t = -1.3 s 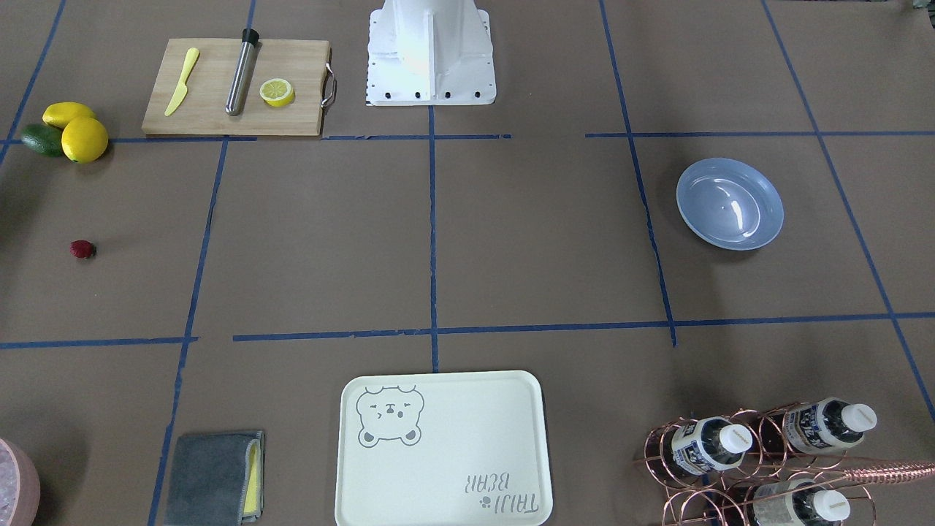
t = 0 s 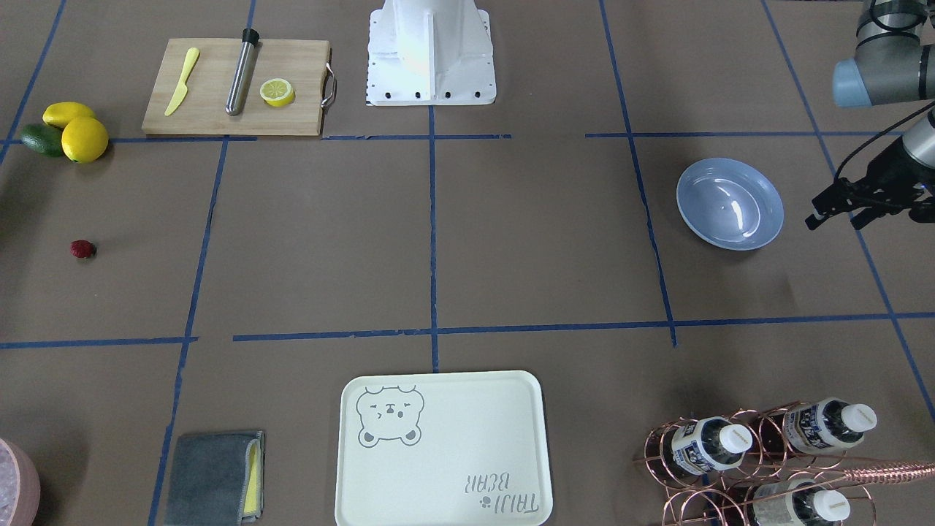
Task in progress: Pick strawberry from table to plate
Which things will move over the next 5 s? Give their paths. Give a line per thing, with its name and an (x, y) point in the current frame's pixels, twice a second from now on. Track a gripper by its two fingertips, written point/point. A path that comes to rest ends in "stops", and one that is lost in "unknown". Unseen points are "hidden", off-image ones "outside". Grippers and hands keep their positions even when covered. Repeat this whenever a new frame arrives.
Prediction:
blue plate: (729, 203) (729, 203) (729, 203) (729, 203) (729, 203) (727, 201) (724, 197) (681, 209) (604, 233) (528, 257) (470, 234)
robot's left gripper: (853, 226)/(810, 226) (812, 210)/(773, 209) (801, 213)/(767, 213) (796, 214)/(766, 213) (788, 212)/(759, 211) (778, 214)/(763, 213) (769, 205)/(764, 204) (779, 198)/(777, 198) (726, 227)/(724, 227) (574, 238)/(572, 238) (494, 217)/(492, 218)
robot's right gripper: outside outside outside outside outside outside outside outside outside outside (46, 241)/outside

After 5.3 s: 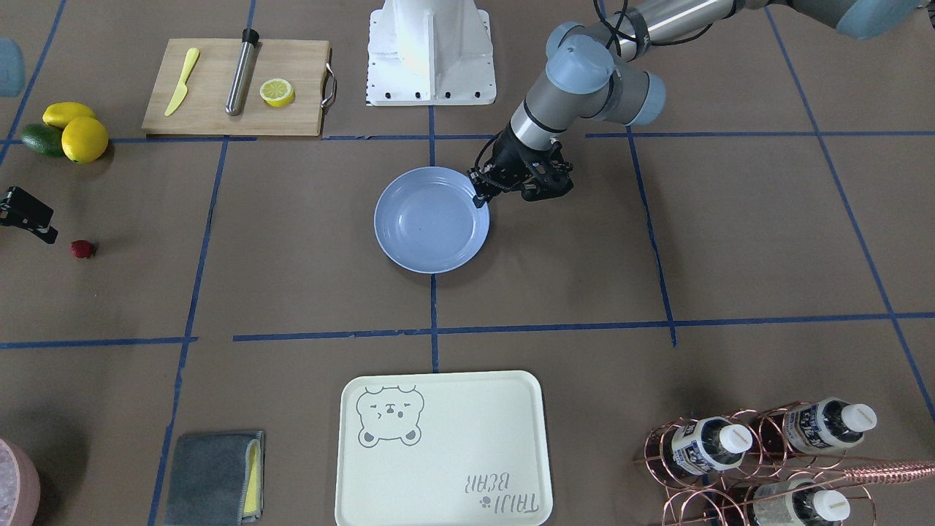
red strawberry: (83, 250) (83, 250) (83, 250) (83, 250) (83, 250) (93, 246) (111, 239) (217, 226) (324, 213) hidden hidden
robot's left gripper: (480, 203)/(478, 203) (495, 201)/(473, 203) (530, 194)/(486, 196) (538, 196)/(493, 199) (541, 198)/(496, 200) (543, 198)/(498, 200) (604, 215)/(555, 220) (702, 228)/(645, 230) (822, 237)/(756, 234) (919, 241)/(847, 233) (928, 238)/(856, 229)
robot's right gripper: (51, 239)/outside (59, 241)/outside (79, 248)/(21, 251) (105, 249)/(51, 255) (108, 250)/(59, 256) (94, 252)/(75, 254) (125, 244)/(105, 247) (240, 236)/(220, 239) (367, 218)/(348, 220) (429, 219)/(411, 220) (445, 223)/(428, 225)

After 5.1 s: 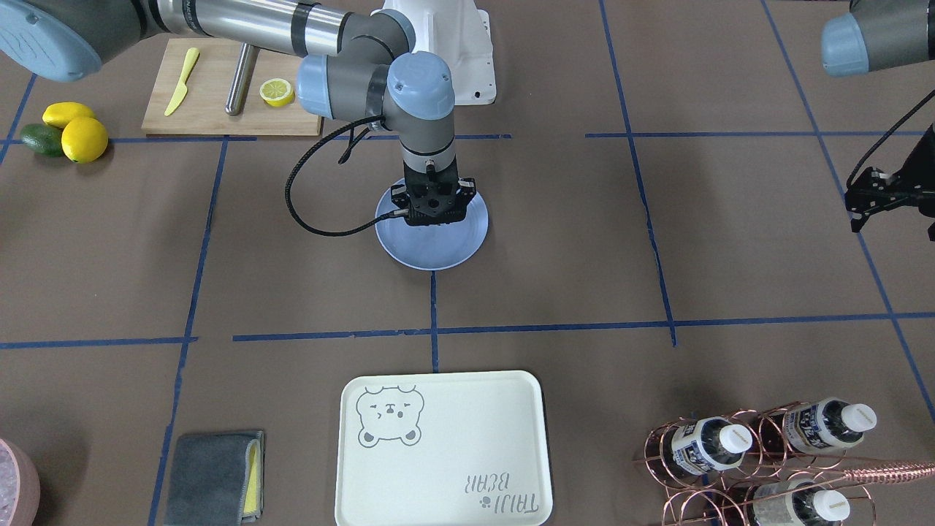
robot's left gripper: (928, 238)/(856, 229) (928, 238)/(856, 229) (931, 239)/(859, 231) outside/(902, 227) outside outside outside stops
robot's right gripper: (445, 224)/(428, 225) (451, 225)/(423, 228) (439, 215)/(386, 219) (298, 193)/(235, 202) (72, 206)/outside outside outside outside outside stops

